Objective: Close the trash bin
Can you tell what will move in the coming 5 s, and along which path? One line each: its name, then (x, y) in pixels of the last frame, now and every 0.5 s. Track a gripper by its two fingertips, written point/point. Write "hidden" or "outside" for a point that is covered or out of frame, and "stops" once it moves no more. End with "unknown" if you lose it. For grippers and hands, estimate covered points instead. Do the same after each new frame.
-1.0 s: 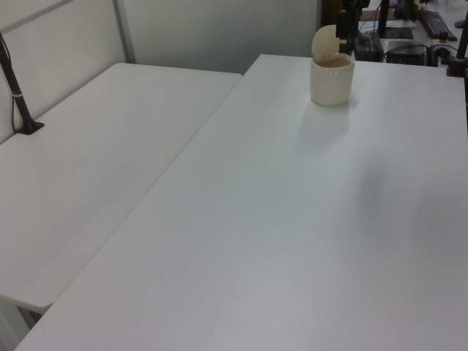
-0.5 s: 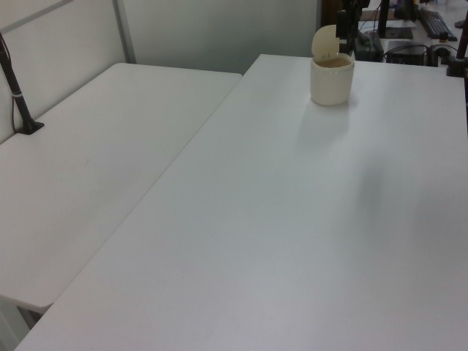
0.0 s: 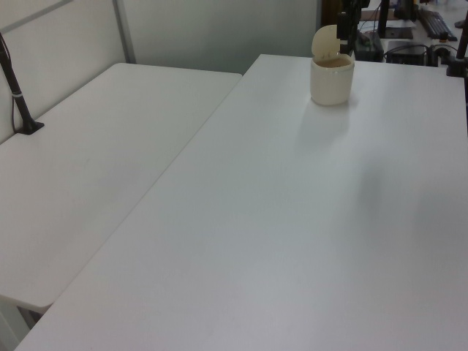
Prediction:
cream trash bin lid: (329, 42) (329, 42) (329, 42) (329, 42) (329, 42) (329, 42) (329, 42) (329, 42) (329, 42) (331, 46) (332, 55)
gripper: (352, 40)/(345, 53) (349, 50)/(348, 51) (347, 49)/(347, 49) (335, 38)/(335, 38) (331, 10)/(331, 10) outside outside (337, 12)/(337, 12) (335, 21)/(335, 21) (329, 36)/(329, 36) (334, 55)/(333, 55)

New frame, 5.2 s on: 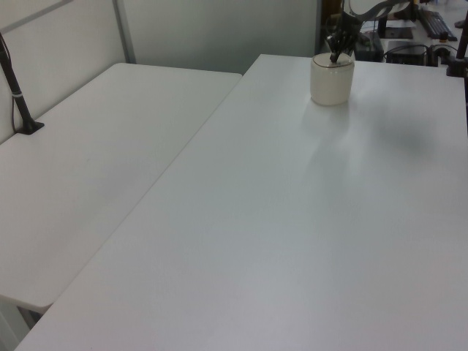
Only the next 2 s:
gripper: (333, 60)/(333, 60) (333, 62)/(333, 62) (324, 50)/(323, 50) (324, 50)/(324, 51) (329, 63)/(329, 63)

